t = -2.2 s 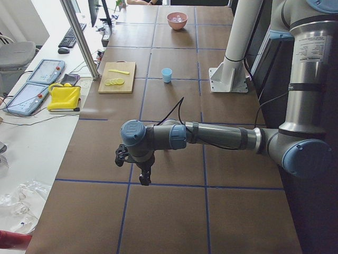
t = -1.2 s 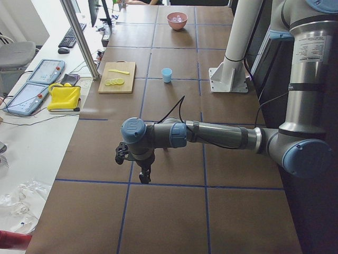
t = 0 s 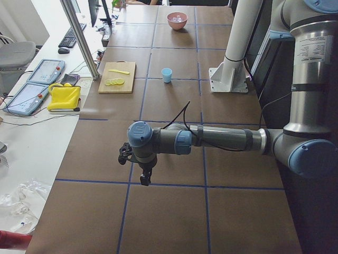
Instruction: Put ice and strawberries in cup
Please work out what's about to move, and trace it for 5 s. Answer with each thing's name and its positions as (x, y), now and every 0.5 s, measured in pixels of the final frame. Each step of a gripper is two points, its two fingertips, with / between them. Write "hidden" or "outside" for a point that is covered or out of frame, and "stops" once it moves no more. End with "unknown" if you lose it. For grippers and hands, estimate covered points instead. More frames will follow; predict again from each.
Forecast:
left gripper: (145, 185)/(146, 181) (145, 184)/(147, 180) (146, 183)/(147, 179) (145, 182)/(147, 178) (145, 181)/(147, 177) (145, 181)/(147, 177) (145, 180)/(147, 176) stops
right gripper: outside outside (177, 15)/(181, 11) (177, 16)/(181, 12) (178, 18)/(182, 14) (178, 19)/(182, 15) (178, 20)/(182, 16) (178, 21)/(182, 17) stops

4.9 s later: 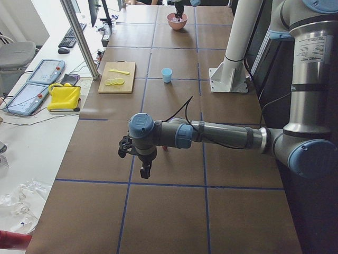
right gripper: (178, 22)/(181, 19) (179, 21)/(181, 20) (176, 23)/(177, 21) (170, 26)/(171, 24) (167, 35)/(169, 33) (169, 54)/(170, 53) (167, 63)/(170, 61) (165, 68)/(170, 65) (163, 54)/(167, 51) (160, 35)/(164, 31) (166, 25)/(168, 21)

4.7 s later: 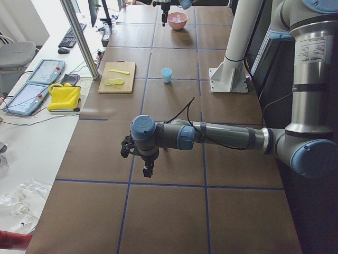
right gripper: (163, 26)/(166, 23) (168, 23)/(170, 20) (173, 20)/(174, 17) (177, 17)/(178, 14) (178, 18)/(179, 16) (179, 19)/(179, 17) (179, 19)/(179, 17) (178, 16)/(178, 15) (175, 22)/(176, 21) (171, 36)/(173, 35) (167, 50)/(170, 49)

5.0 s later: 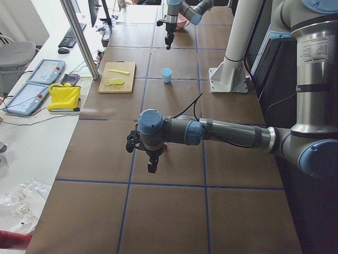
right gripper: (167, 50)/(170, 49) (167, 62)/(170, 60) (166, 67)/(170, 65) (164, 66)/(169, 63) (165, 51)/(169, 48) (167, 31)/(170, 28) (170, 26)/(172, 23) (172, 21)/(174, 17) (175, 17)/(176, 14) (176, 20)/(177, 17) (176, 21)/(177, 18)

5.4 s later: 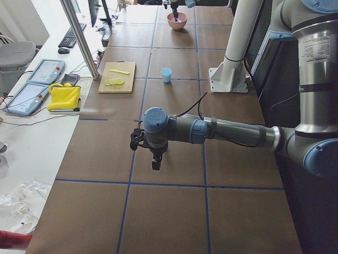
left gripper: (156, 169)/(157, 165) (156, 169)/(157, 165) (156, 169)/(157, 165) (156, 169)/(157, 165) (156, 169)/(157, 164) (155, 168)/(157, 164) (156, 167)/(157, 163) (157, 160)/(159, 155) (159, 153)/(161, 147) stops
right gripper: (176, 21)/(177, 19) (173, 23)/(174, 21) (170, 25)/(171, 23) (167, 26)/(168, 25) (167, 41)/(168, 40) (167, 57)/(169, 55) (167, 67)/(170, 65) (164, 51)/(169, 49) (162, 34)/(168, 33) (163, 18)/(167, 16) (166, 14)/(168, 11)

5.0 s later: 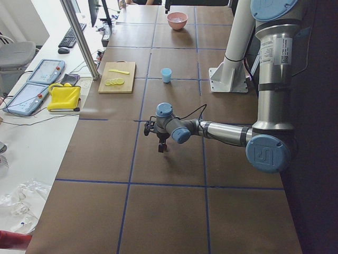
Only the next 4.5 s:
left gripper: (161, 152)/(163, 146) (161, 149)/(164, 145) (162, 139)/(164, 137) (163, 114)/(165, 112) (165, 89)/(165, 87) (166, 72)/(166, 70) (166, 76)/(166, 73) (166, 80)/(167, 76) (162, 88)/(163, 83) (143, 110)/(144, 106)

